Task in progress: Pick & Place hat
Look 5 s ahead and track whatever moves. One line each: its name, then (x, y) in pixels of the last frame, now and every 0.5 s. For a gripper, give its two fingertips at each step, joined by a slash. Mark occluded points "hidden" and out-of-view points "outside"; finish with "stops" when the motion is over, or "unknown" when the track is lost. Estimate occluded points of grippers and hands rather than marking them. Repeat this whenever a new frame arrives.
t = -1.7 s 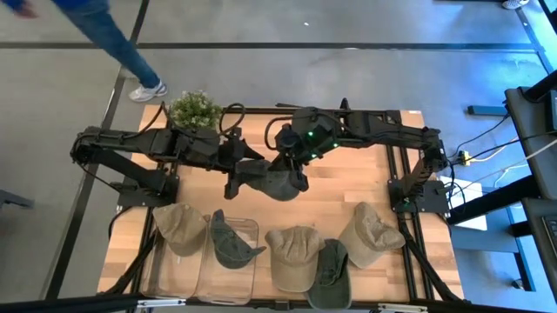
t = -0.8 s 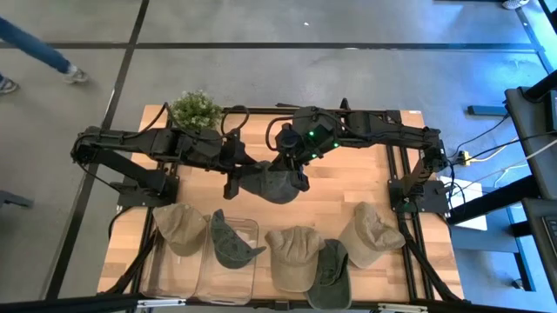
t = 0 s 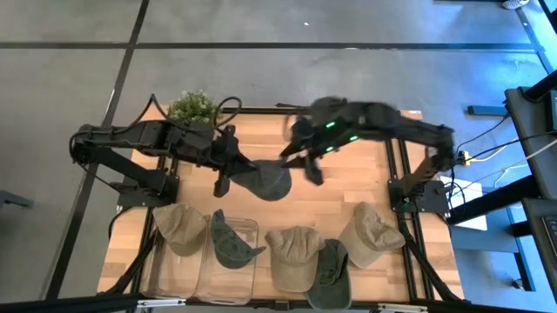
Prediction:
dark green baseball cap: (262, 178) (242, 207) (226, 246) (225, 253) (228, 252) stops
robot's left gripper: (256, 168)/(256, 169) (235, 200)/(234, 202) (217, 252)/(216, 254) (223, 276)/(222, 278) (226, 268)/(224, 270) (231, 256)/(229, 259) (228, 239)/(224, 248) (237, 216)/(232, 226) (241, 197)/(238, 206) (246, 197)/(243, 206) (246, 197)/(243, 206)
robot's right gripper: (282, 167)/(281, 157) (315, 126)/(320, 115) (319, 133)/(326, 123) (320, 133)/(327, 124) (320, 133)/(326, 124) (320, 134)/(327, 124) (321, 138)/(327, 128) (330, 184)/(335, 174) (312, 231)/(314, 224) (319, 233)/(323, 228) (315, 234)/(319, 230)

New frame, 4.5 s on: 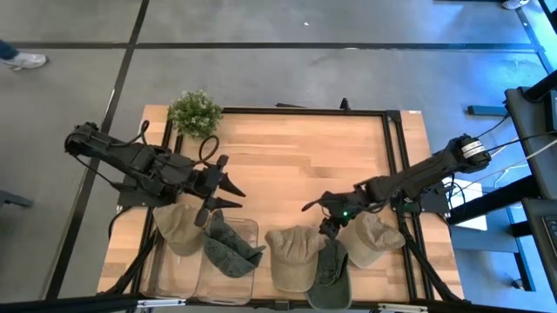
tan baseball cap: (294, 257) (294, 257) (293, 259) (293, 255) (296, 240) (296, 223) (295, 212) (290, 214) (284, 217) (282, 217) (280, 214)
robot's left gripper: (246, 197)/(243, 206) (246, 197)/(243, 206) (246, 197)/(243, 206) (246, 197)/(243, 206) (249, 192)/(245, 207) (256, 182)/(253, 199) (273, 183)/(271, 198) (274, 187)/(269, 202) (273, 190)/(268, 204) (270, 193)/(268, 201) (268, 196)/(267, 199)
robot's right gripper: (320, 233)/(324, 228) (316, 234)/(320, 230) (309, 238)/(310, 236) (305, 239)/(305, 239) (304, 215)/(304, 215) (302, 200)/(302, 200) (295, 210)/(295, 210) (287, 212)/(287, 211) (285, 210)/(285, 209) stops

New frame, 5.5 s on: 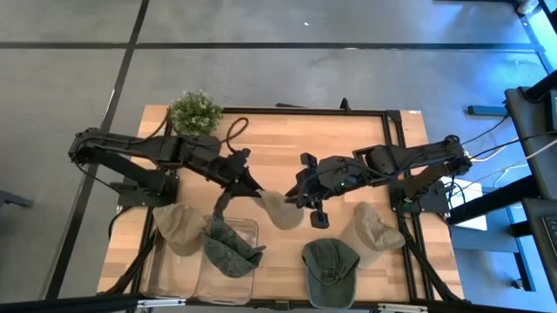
tan baseball cap: (279, 208) (253, 202) (199, 215) (193, 221) (186, 233) (178, 245) (175, 246) (175, 239) stops
robot's left gripper: (263, 192)/(262, 195) (237, 184)/(236, 186) (197, 206)/(196, 209) (183, 216)/(182, 218) (167, 209)/(165, 212) (151, 241)/(149, 244) (158, 242)/(158, 246) (162, 236)/(161, 241) (164, 234)/(162, 242) (166, 225)/(163, 237) (188, 199)/(187, 210)
robot's right gripper: (286, 202)/(285, 197) (327, 172)/(330, 162) (334, 167)/(338, 157) (334, 165)/(338, 154) (333, 160)/(338, 150) (333, 151)/(340, 143) (326, 151)/(334, 144) (319, 159)/(327, 153) (319, 161)/(326, 154) (319, 165)/(326, 158) (310, 198)/(315, 191)

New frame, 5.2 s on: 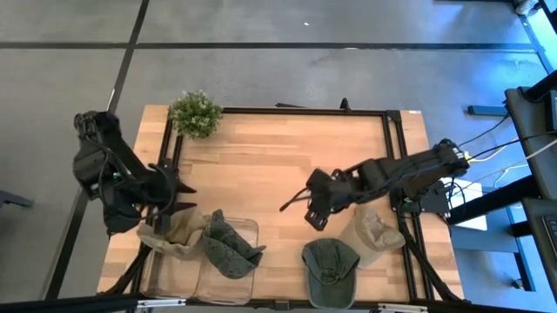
dark green baseball cap: (331, 272) (331, 272) (331, 272) (332, 272) (331, 266) (304, 235) (281, 225) (271, 228) stops
robot's left gripper: (196, 193)/(197, 205) (208, 178)/(210, 190) (215, 174)/(219, 186) (216, 173)/(220, 185) (217, 173)/(220, 185) (234, 196)/(233, 210) (242, 190)/(242, 204) (251, 202)/(250, 216) (248, 226)/(242, 239) (245, 229)/(239, 242) (246, 222)/(241, 235)
robot's right gripper: (309, 209)/(315, 201) (307, 242)/(315, 230) (299, 263)/(311, 250) (303, 262)/(312, 252) (313, 253)/(313, 253) (296, 237)/(296, 236) (283, 230)/(283, 229) (276, 232)/(275, 231) (276, 231)/(276, 230) (274, 225)/(274, 224) (272, 225)/(272, 224)

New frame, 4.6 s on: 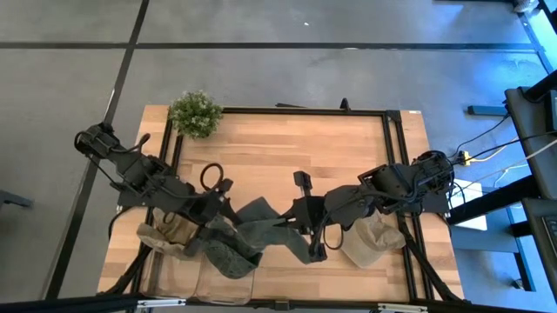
dark green baseball cap: (269, 230) (266, 230) (266, 230) (266, 230) (257, 234) (235, 245) (213, 255) (214, 283) (224, 265) (226, 267) (224, 270)
robot's left gripper: (245, 228)/(239, 241) (247, 219)/(242, 232) (247, 220)/(242, 232) (245, 224)/(243, 230) (245, 229)/(244, 230) (226, 231)/(225, 233) (194, 255)/(192, 256) (197, 294)/(196, 295) (212, 273)/(211, 274) (217, 275)/(216, 276) (210, 277)/(208, 280)
robot's right gripper: (274, 225)/(274, 223) (272, 225)/(272, 224) (272, 230)/(272, 229) (273, 231)/(273, 229) (275, 233)/(273, 226) (302, 227)/(303, 211) (302, 208)/(306, 192) (298, 192)/(303, 177) (298, 190)/(302, 175) (302, 190)/(305, 175) (302, 192)/(306, 176)

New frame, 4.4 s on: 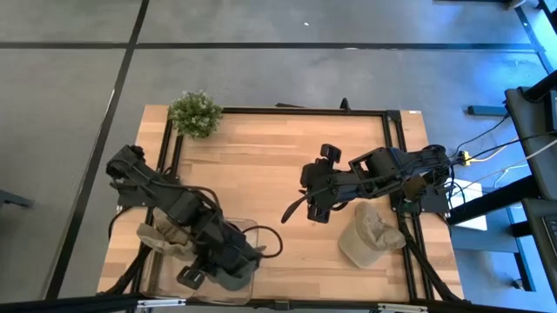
dark green baseball cap: (226, 266) (224, 269) (222, 273) (219, 277) (217, 284) (214, 290) stops
robot's left gripper: (215, 274)/(214, 275) (215, 274)/(214, 277) (214, 272)/(212, 276) (215, 266)/(207, 275) (208, 246)/(200, 258) (197, 215)/(190, 228) (201, 204)/(196, 218) (201, 209)/(196, 223) (178, 298)/(164, 311) outside outside
robot's right gripper: (300, 191)/(304, 175) (302, 192)/(306, 176) (302, 191)/(306, 176) (302, 191)/(306, 176) (303, 198)/(306, 183) (321, 210)/(328, 197) (350, 220)/(358, 211) (370, 220)/(380, 213) (369, 219)/(379, 212) (363, 210)/(372, 203) (359, 210)/(369, 203)

